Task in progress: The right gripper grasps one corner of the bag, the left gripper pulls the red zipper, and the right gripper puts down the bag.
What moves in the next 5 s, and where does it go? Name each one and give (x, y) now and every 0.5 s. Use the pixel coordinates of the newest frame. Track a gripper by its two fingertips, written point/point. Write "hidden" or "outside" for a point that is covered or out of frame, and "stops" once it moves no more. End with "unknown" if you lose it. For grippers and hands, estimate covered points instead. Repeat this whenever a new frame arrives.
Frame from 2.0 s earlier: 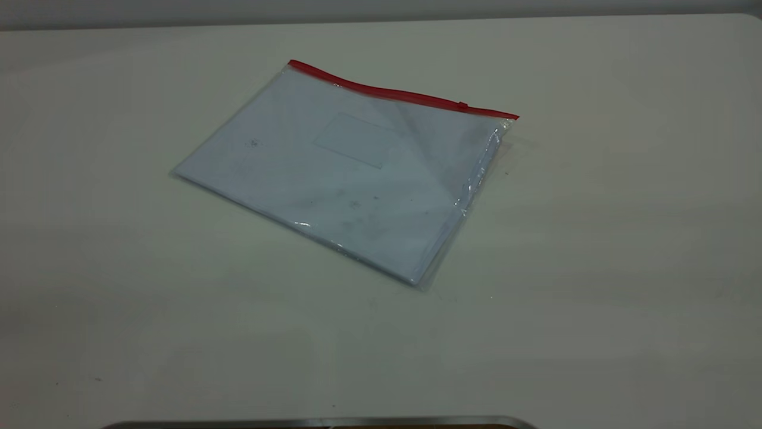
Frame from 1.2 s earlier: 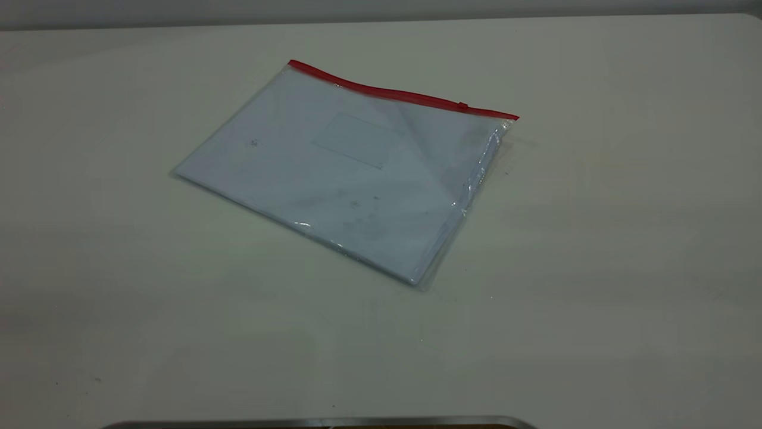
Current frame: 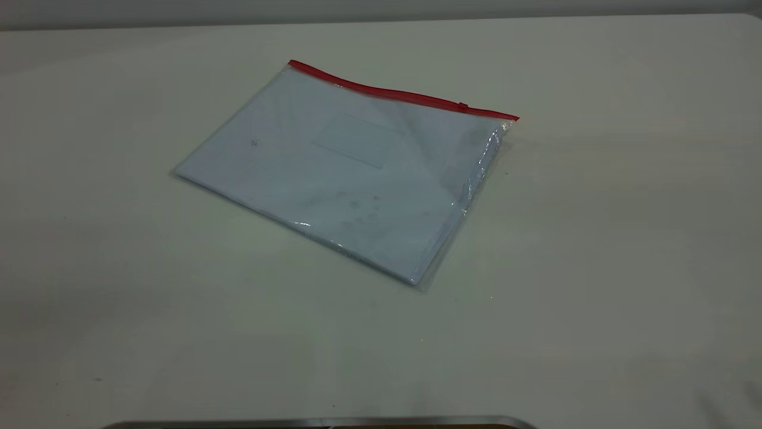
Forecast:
clear plastic bag with red zipper: (354, 166) (354, 166) (354, 166) (354, 166) (354, 166) (354, 166) (336, 186) (317, 208) (342, 204) (358, 200) (356, 201)
robot's left gripper: outside outside outside outside outside outside outside outside outside (350, 33)/(362, 27) (401, 53)/(412, 49)
robot's right gripper: outside (703, 20)/(752, 29) (544, 69)/(581, 79) (493, 123)/(523, 135) (485, 136)/(514, 147) (474, 130)/(496, 140) (463, 134)/(475, 138) (434, 166)/(435, 166) (470, 92)/(471, 92) (444, 100)/(445, 99) (443, 100)/(444, 99)

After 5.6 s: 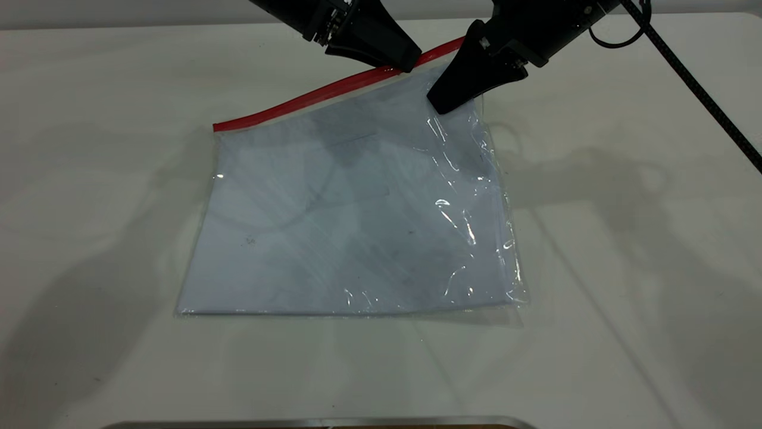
clear plastic bag with red zipper: (355, 201) (355, 201) (356, 198) (372, 174) (387, 149) (401, 129) (406, 126) (414, 150) (410, 169) (395, 184) (388, 191)
robot's left gripper: (417, 71)/(428, 67) (421, 75)/(426, 73) (425, 68)/(427, 67) (389, 53)/(390, 53) (334, 60)/(335, 60) (269, 82)/(270, 82) (230, 97)/(231, 97) (220, 38)/(228, 36) outside outside outside
robot's right gripper: (443, 100)/(443, 100) (442, 100)/(444, 100) (449, 91)/(450, 91) (461, 41)/(462, 41) (472, 18)/(473, 18) outside outside (491, 12)/(493, 13) (480, 111)/(490, 109) (573, 58)/(604, 51) outside

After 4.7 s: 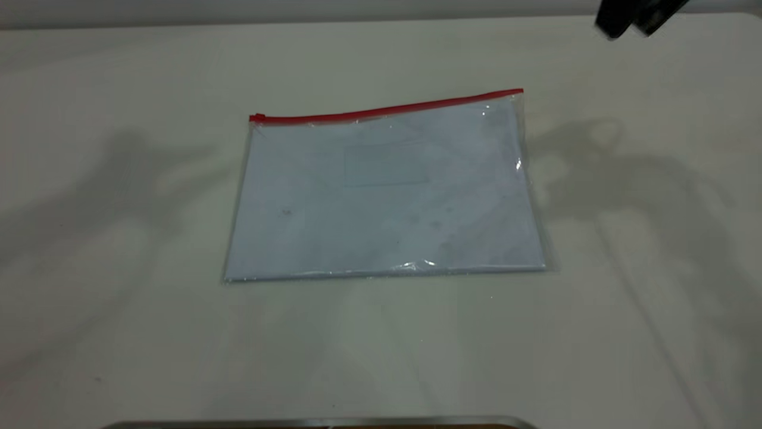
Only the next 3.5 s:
robot's right gripper: (614, 22)/(647, 19) outside outside outside outside outside outside outside

